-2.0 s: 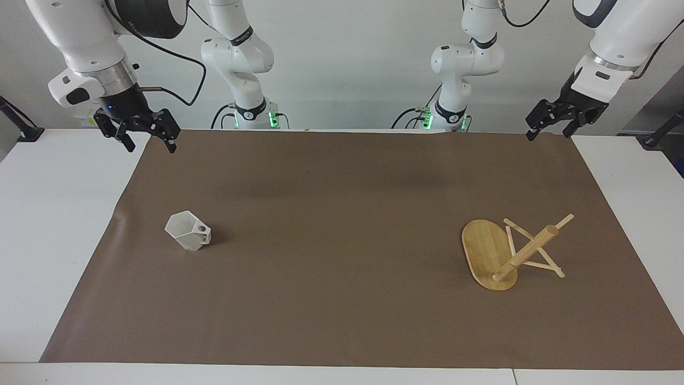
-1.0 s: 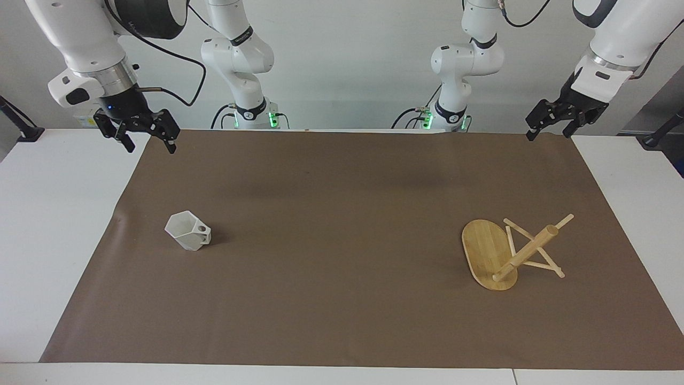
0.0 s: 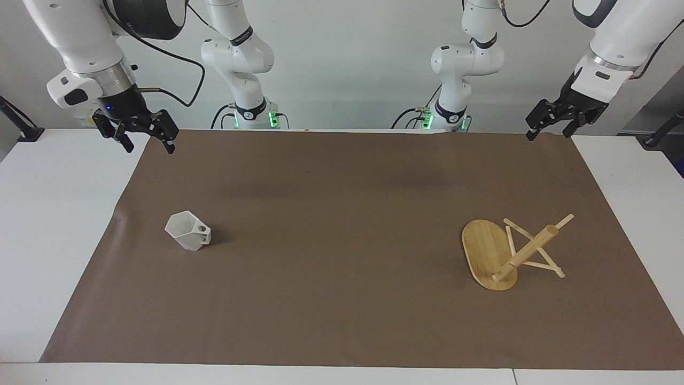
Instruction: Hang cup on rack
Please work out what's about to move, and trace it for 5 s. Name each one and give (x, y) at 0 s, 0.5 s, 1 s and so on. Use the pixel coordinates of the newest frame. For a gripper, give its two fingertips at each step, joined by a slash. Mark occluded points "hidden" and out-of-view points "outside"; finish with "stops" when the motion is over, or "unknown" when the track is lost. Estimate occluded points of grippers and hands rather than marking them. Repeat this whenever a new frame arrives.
robot's right gripper: (132, 150)/(170, 151) (131, 154)/(170, 156) (135, 164)/(173, 165) (146, 186)/(181, 188) (142, 212)/(175, 214) (143, 226)/(177, 227) (146, 230)/(179, 231) (152, 229)/(184, 230) (153, 229)/(185, 230) (159, 231)/(180, 231) (167, 232)/(173, 232)

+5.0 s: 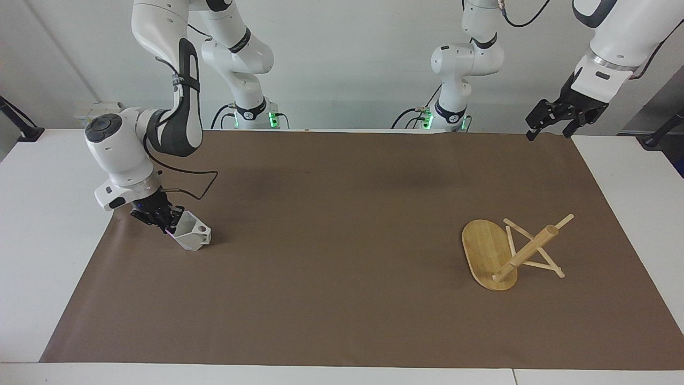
white hexagonal cup: (188, 230) (189, 231) (184, 230) (180, 225) (186, 208) (200, 186) (231, 168) (282, 150) (330, 129) (369, 118) (398, 118)
robot's left gripper: (532, 137)/(566, 134) (532, 137)/(566, 134) (532, 137)/(566, 134) (532, 137)/(566, 134) (532, 137)/(566, 134) (532, 137)/(566, 134) (526, 136)/(561, 134) (504, 137)/(531, 128) (473, 126)/(489, 110) (459, 125)/(460, 102) (457, 128)/(449, 102)
robot's right gripper: (167, 232)/(174, 232) (169, 232)/(171, 232) (164, 231)/(166, 231) (159, 226)/(160, 226) (162, 207)/(164, 207) (178, 186)/(180, 186) (209, 170)/(210, 169) (256, 157)/(258, 156) (308, 137)/(309, 136) (348, 127)/(350, 126) (378, 127)/(379, 126)

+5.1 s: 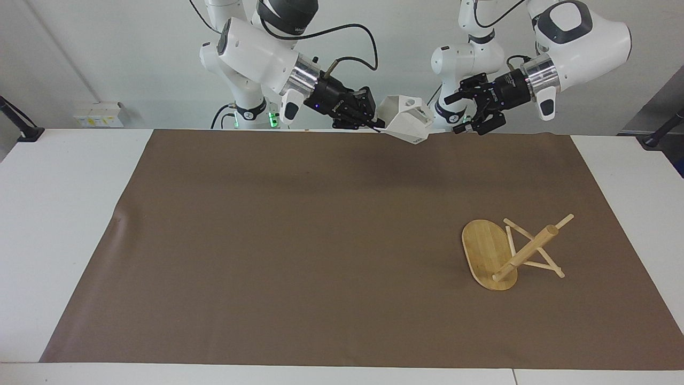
white hexagonal cup: (405, 119) (414, 119) (416, 119) (420, 120) (420, 120) (420, 120) (423, 118) (429, 121) (428, 127) (442, 153) (467, 181)
robot's left gripper: (456, 130)/(446, 103) (462, 140)/(447, 110) (459, 139)/(444, 107) (444, 145)/(430, 114) (438, 144)/(425, 114) (431, 141)/(422, 118) (434, 140)/(424, 117) (441, 142)/(431, 120) (441, 147)/(432, 124) (461, 166)/(447, 143) (486, 187)/(465, 167)
robot's right gripper: (382, 128)/(384, 127) (390, 128)/(391, 127) (393, 128)/(394, 127) (397, 129)/(398, 128) (397, 129)/(398, 128) (396, 129)/(398, 128) (399, 128)/(400, 127) (389, 134)/(402, 123) (363, 149)/(389, 131) (328, 167)/(358, 152) (300, 178)/(330, 165)

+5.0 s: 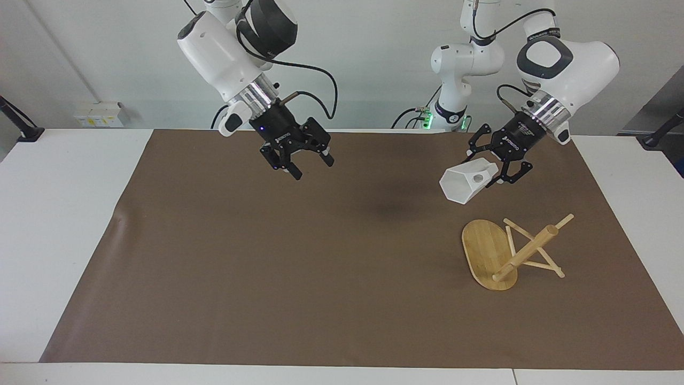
white hexagonal cup: (467, 181) (466, 194) (469, 211) (479, 220) (483, 226) (489, 228) (492, 230) (497, 232) (500, 234) (507, 237) (510, 249)
robot's left gripper: (486, 187)/(465, 167) (484, 196)/(460, 179) (487, 211)/(462, 197) (494, 218)/(468, 206) (496, 224)/(469, 213) (500, 225)/(473, 215) (501, 227)/(475, 218) (506, 228)/(479, 219) (507, 230)/(481, 222) (514, 231)/(487, 223) (519, 229)/(486, 219)
robot's right gripper: (300, 178)/(330, 165) (261, 188)/(293, 177) (221, 191)/(256, 182) (193, 180)/(229, 174) (163, 165)/(202, 164) (148, 153)/(186, 153) (135, 149)/(173, 150) stops

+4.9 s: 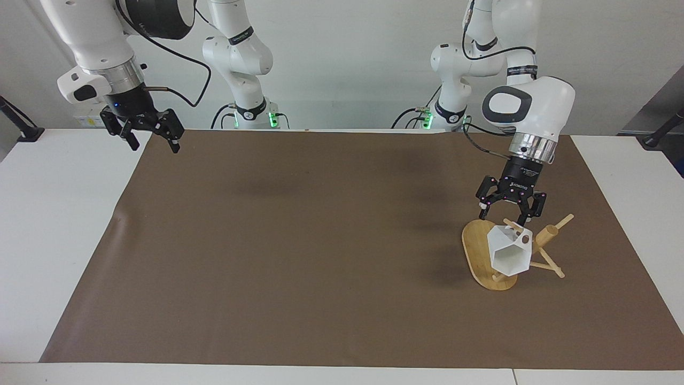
robot's left gripper: (519, 229)/(485, 220) (531, 217)/(496, 204) (554, 195)/(516, 179) (555, 192)/(524, 172) (546, 180)/(533, 159) (541, 165)/(546, 149) (546, 147)/(571, 138) (545, 130)/(581, 127) (533, 131)/(571, 130) (527, 142)/(565, 141) (524, 137)/(561, 136)

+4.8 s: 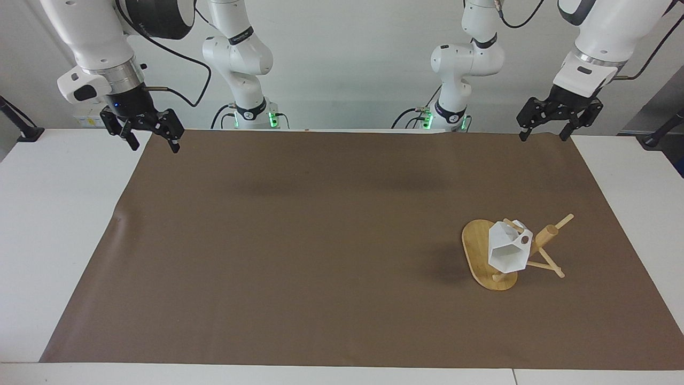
robot's right gripper: (137, 148)/(175, 151) (137, 148)/(175, 151) (137, 148)/(175, 151) (137, 148)/(175, 151) (137, 148)/(175, 151) (137, 148)/(175, 151) (137, 148)/(175, 151) (137, 148)/(175, 151) (137, 148)/(175, 151) (138, 148)/(175, 151) (152, 150)/(190, 150)

